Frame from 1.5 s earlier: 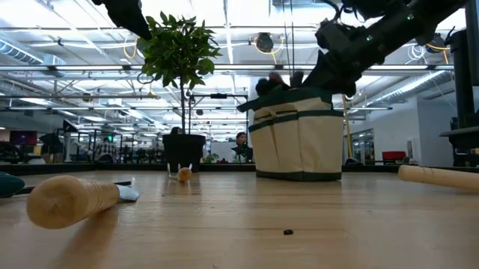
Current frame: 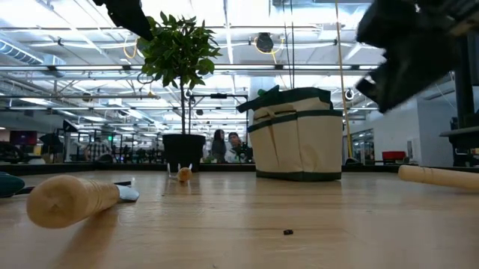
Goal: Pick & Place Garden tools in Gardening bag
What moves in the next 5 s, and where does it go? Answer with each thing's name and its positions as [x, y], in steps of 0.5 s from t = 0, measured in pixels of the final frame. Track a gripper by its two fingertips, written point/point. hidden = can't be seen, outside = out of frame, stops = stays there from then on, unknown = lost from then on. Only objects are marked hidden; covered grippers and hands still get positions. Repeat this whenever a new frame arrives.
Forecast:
wooden-handled trowel: [466, 180] [462, 181] [458, 182] [401, 86] [353, 38] [320, 63] [293, 82] hidden [303, 111] [314, 109] hidden
robot's left gripper: [154, 40]/[150, 31] [154, 40]/[151, 31] [156, 39]/[153, 29] [157, 38]/[153, 28] [165, 31]/[160, 22] [170, 26]/[164, 17] stops
robot's right gripper: [396, 98]/[388, 103] [457, 139]/[432, 151] [438, 170]/[424, 172] [386, 104]/[380, 109] outside [288, 30]/[286, 30] [287, 69]/[284, 68] [284, 78]/[280, 77] [298, 65]/[292, 67] [313, 85]/[310, 86] [302, 75]/[301, 74]

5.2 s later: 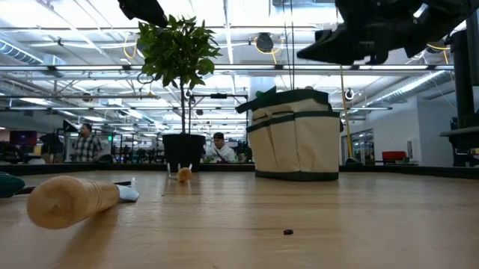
wooden-handled trowel: [82, 200] [82, 200] [82, 200] [82, 200] [99, 202] [143, 187] [208, 113] [271, 24] [279, 28] [280, 27] [281, 32]
robot's left gripper: [168, 27]/[164, 16] [167, 31]/[161, 17] [170, 76]/[143, 64] [162, 100]/[97, 85] [143, 207]/[71, 223] [132, 210]/[110, 215] [225, 112]/[216, 112] [293, 3]/[292, 4] [293, 15]/[292, 15] [290, 19]/[291, 20] [290, 22]/[291, 23]
robot's right gripper: [304, 53]/[304, 53] [320, 63]/[313, 65] [328, 47]/[317, 50] [328, 46]/[319, 51] [332, 42]/[322, 47] [332, 42]/[322, 47] [335, 40]/[326, 46] [340, 55]/[333, 58] [306, 20]/[303, 21] [298, 16]/[296, 15] [297, 27]/[297, 27]

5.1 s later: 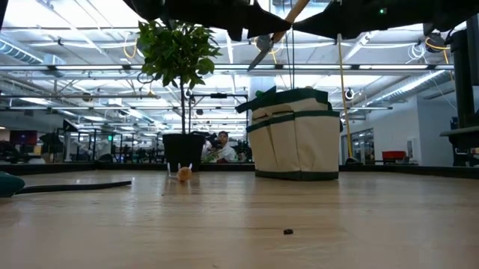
wooden-handled trowel: [281, 33] [282, 34] [288, 44] [295, 54] [301, 64] [299, 82] [298, 101] [300, 112] [302, 116] hidden hidden
robot's left gripper: [290, 24]/[290, 25] [292, 24]/[294, 26] [297, 13]/[298, 14] [295, 26]/[297, 27] [286, 50]/[289, 53] [284, 67]/[284, 64] [285, 65]/[284, 62] [284, 67]/[282, 65] [283, 68]/[282, 65] [281, 70]/[280, 66] [225, 78]/[218, 76]
robot's right gripper: [298, 28]/[299, 27] [298, 4]/[298, 6] [298, 6]/[298, 7] [299, 21]/[298, 21] [309, 46]/[308, 45] [315, 62]/[314, 61] [308, 85]/[306, 81] [308, 94]/[305, 87] [310, 87]/[307, 79] [311, 73]/[310, 70] [328, 55]/[323, 55]

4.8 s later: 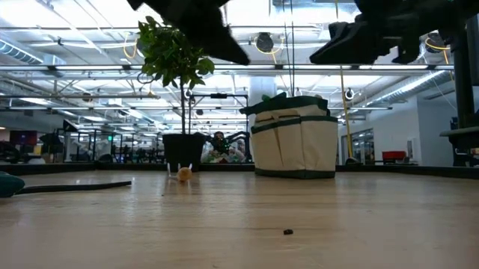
wooden-handled hand rake: [182, 173] [182, 173] [181, 173] [179, 173] [211, 127] [275, 49] [295, 49] [291, 84] [287, 97] stops
robot's left gripper: [249, 63]/[246, 59] [207, 113]/[196, 113] [195, 158]/[179, 162] [188, 185]/[175, 189] [223, 147]/[217, 149] outside [311, 27]/[312, 29] [303, 71]/[303, 73] [297, 87]/[296, 90] [299, 83]/[297, 85] [300, 79]/[299, 82]
robot's right gripper: [320, 58]/[318, 58] [334, 64]/[324, 65] [332, 59]/[322, 61] [333, 60]/[323, 62] [332, 59]/[322, 62] [335, 76]/[327, 76] [325, 83]/[321, 77] [320, 92]/[316, 87] [316, 104]/[314, 101] [307, 94]/[305, 90] [310, 100]/[306, 95]

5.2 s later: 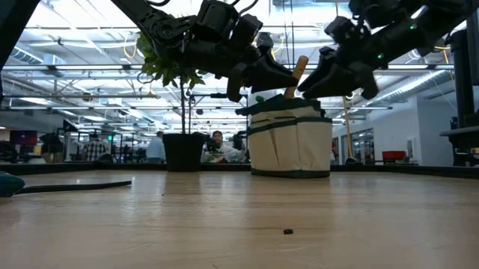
wooden-handled hand rake: [288, 94] [287, 96] [280, 107] [276, 111] [278, 111] [281, 109] stops
robot's left gripper: [300, 79]/[298, 82] [299, 82]/[297, 85] [292, 94]/[291, 97] [289, 99]/[287, 102] [294, 96]/[293, 103] [294, 69]/[293, 82] [299, 49]/[298, 51] [297, 62]/[296, 64] [294, 68]/[294, 68] [303, 52]/[303, 52] [308, 69]/[308, 70]
robot's right gripper: [311, 91]/[306, 86] [315, 102]/[309, 98] [312, 104]/[311, 104] [313, 101]/[313, 101] [314, 101]/[314, 101] [319, 104]/[319, 104] [319, 97]/[319, 97] [316, 93]/[316, 93] stops

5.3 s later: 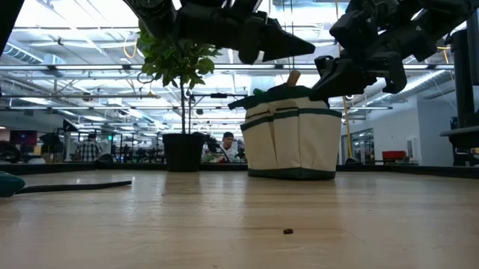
robot's left gripper: [314, 48]/[314, 50] [308, 64]/[309, 64] [298, 86]/[298, 87] [298, 61]/[298, 62] [264, 76]/[264, 77] [268, 67]/[266, 67] [269, 66]/[266, 65] [269, 68]/[267, 67] [267, 71]/[266, 69] stops
robot's right gripper: [316, 93]/[316, 93] [315, 92]/[315, 92] [315, 92]/[315, 92] [316, 92]/[316, 92] [318, 88]/[316, 88] [312, 49]/[302, 51] [416, 41]/[379, 59] outside outside outside [424, 96]/[409, 99]

